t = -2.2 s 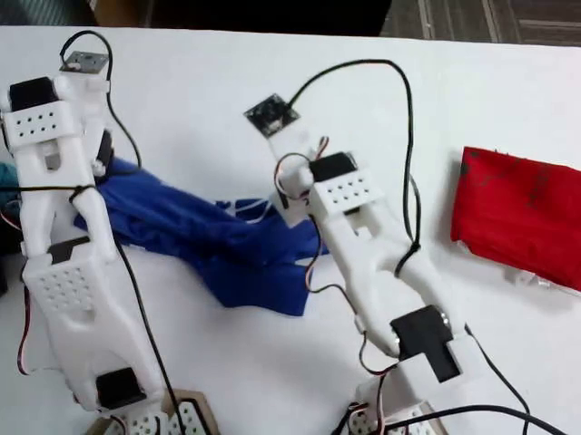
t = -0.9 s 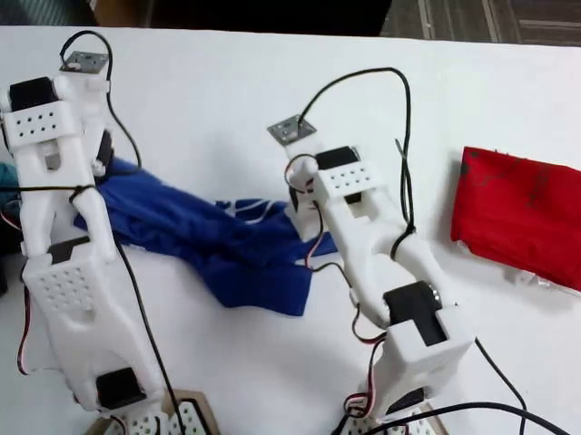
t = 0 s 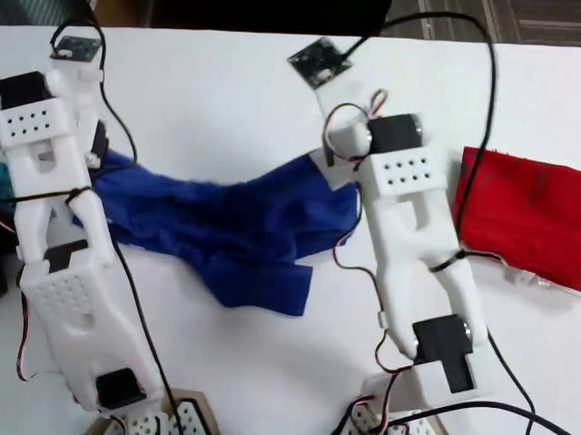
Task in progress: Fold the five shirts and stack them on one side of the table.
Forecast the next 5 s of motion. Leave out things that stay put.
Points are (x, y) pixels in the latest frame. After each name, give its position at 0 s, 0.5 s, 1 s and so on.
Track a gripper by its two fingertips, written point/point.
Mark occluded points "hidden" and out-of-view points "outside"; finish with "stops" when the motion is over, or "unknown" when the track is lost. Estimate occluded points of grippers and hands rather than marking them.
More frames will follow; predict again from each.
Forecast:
blue printed T-shirt: (221, 227) (222, 227) (222, 215) (211, 178) (206, 150) (224, 170) (213, 208) (187, 227) stops
left gripper: (96, 166)/(89, 167) (98, 173)/(91, 174) (87, 161)/(80, 162) (44, 115)/(36, 116) (13, 85)/(7, 86) (27, 99)/(21, 99) (50, 127)/(41, 127) (48, 147)/(38, 147) (33, 159)/(24, 159) stops
right gripper: (340, 169)/(347, 166) (351, 167)/(359, 163) (353, 140)/(360, 137) (373, 71)/(380, 68) (391, 23)/(401, 19) (468, 13)/(481, 10) (461, 49)/(480, 44) (342, 138)/(362, 124) (238, 234)/(250, 209) (224, 259)/(231, 230) (213, 270)/(218, 241)

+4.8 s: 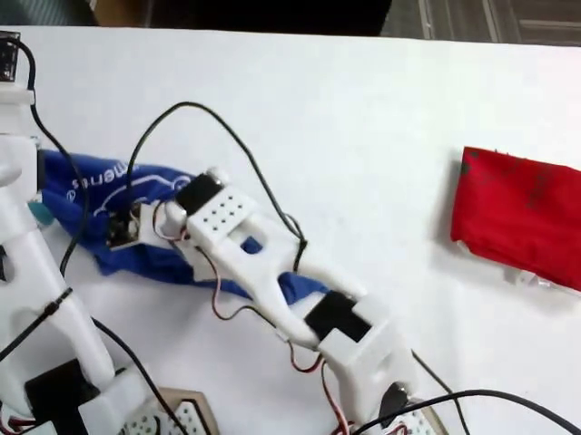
right gripper: (214, 269)/(221, 239) (211, 271)/(215, 245) (215, 266)/(221, 240) (219, 261)/(227, 234) (223, 256)/(232, 229) (230, 246)/(239, 220) (237, 236)/(246, 210) (242, 228)/(250, 204) (240, 230)/(245, 215) (238, 231)/(241, 221) (235, 231)/(238, 224)

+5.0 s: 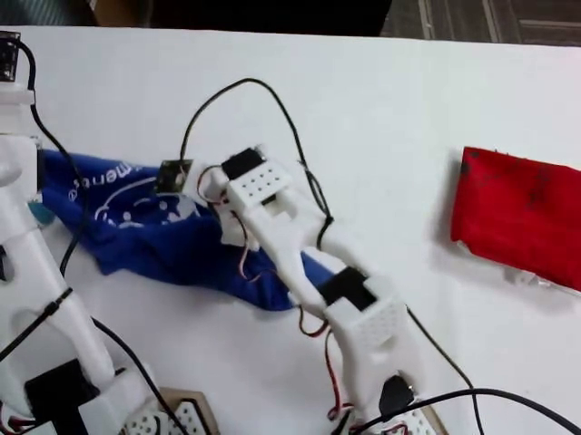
blue printed T-shirt: (183, 229) (182, 220) (183, 223) (183, 223) (196, 214) (209, 205) (241, 188) (252, 179) (260, 188) (263, 189) (277, 163)
left gripper: (31, 160)/(22, 160) (31, 160)/(22, 160) (31, 160)/(22, 160) (31, 160)/(22, 160) (46, 159)/(37, 159) (62, 158)/(53, 158) (73, 122)/(62, 120) (54, 132)/(42, 128) (56, 133)/(40, 126) (46, 109)/(31, 101) (77, 91)/(68, 88)
right gripper: (235, 231)/(238, 224) (237, 208)/(240, 201) (246, 215)/(249, 208) (245, 213)/(248, 206) (264, 176)/(268, 169) (282, 139)/(289, 133) (413, 100)/(427, 93) (460, 122)/(477, 110) (482, 101)/(497, 90) (487, 89)/(501, 78) (484, 63)/(498, 52)

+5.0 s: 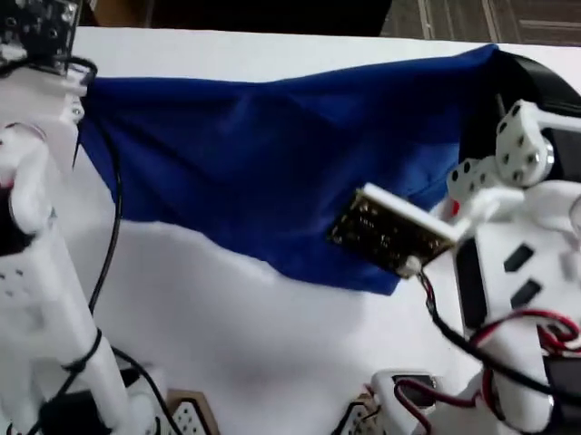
blue printed T-shirt: (277, 163) (272, 165) (291, 177) (313, 192) (302, 199) (290, 206) (279, 213) (278, 226) (277, 238) (278, 241) (279, 244)
left gripper: (77, 91)/(68, 88) (73, 90)/(64, 87) (73, 104)/(62, 100) (59, 105)/(44, 99) (86, 107)/(74, 101) (113, 109)/(103, 104) (141, 111)/(133, 107) (150, 141)/(143, 137) (150, 166)/(143, 162) (149, 189)/(142, 185) (148, 212)/(141, 208)
right gripper: (484, 63)/(498, 52) (473, 54)/(488, 42) (499, 76)/(515, 63) (534, 118)/(552, 102) (487, 113)/(502, 101) (441, 108)/(452, 99) (394, 102)/(402, 98) (387, 127)/(395, 123) (388, 160)/(395, 155) (387, 205)/(394, 200) (387, 247)/(395, 243)

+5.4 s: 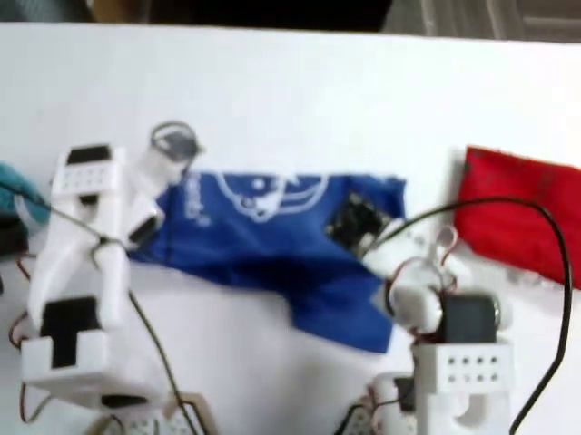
left gripper: (147, 230)/(140, 227) (149, 235)/(137, 229) (153, 242)/(123, 226) (161, 223)/(124, 205) (182, 203)/(146, 191) (181, 196)/(147, 186) (174, 192)/(143, 184) (167, 188)/(139, 181) (165, 193)/(153, 189) (148, 180)/(140, 179) (147, 169)/(127, 166)
right gripper: (388, 281)/(395, 276) (384, 304)/(402, 291) (381, 303)/(428, 263) (372, 281)/(413, 229) (352, 252)/(390, 219) (352, 244)/(388, 217) (357, 241)/(392, 217) (362, 238)/(397, 217) stops

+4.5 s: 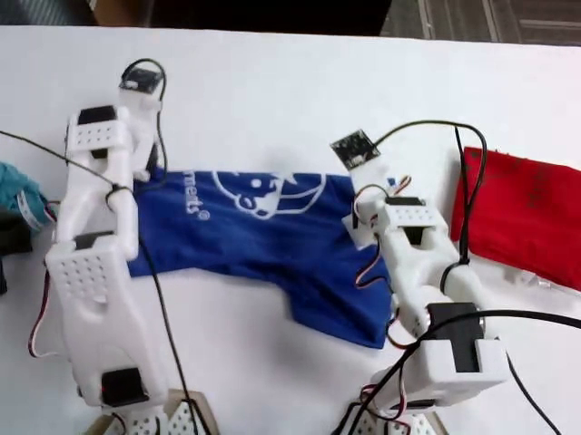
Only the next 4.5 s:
left gripper: (148, 180)/(140, 179) (147, 169)/(127, 166) (149, 173)/(130, 170) (146, 168)/(135, 166) (133, 160)/(120, 159) (136, 156)/(104, 156) (151, 166)/(121, 165) (143, 158)/(112, 159) (162, 182)/(132, 179) (182, 207)/(152, 199)
right gripper: (362, 238)/(397, 217) (362, 238)/(397, 217) (362, 238)/(397, 217) (362, 238)/(396, 216) (360, 237)/(395, 215) (363, 237)/(398, 215) (363, 237)/(398, 215) (363, 237)/(398, 215) (331, 266)/(360, 237) (299, 295)/(323, 258)

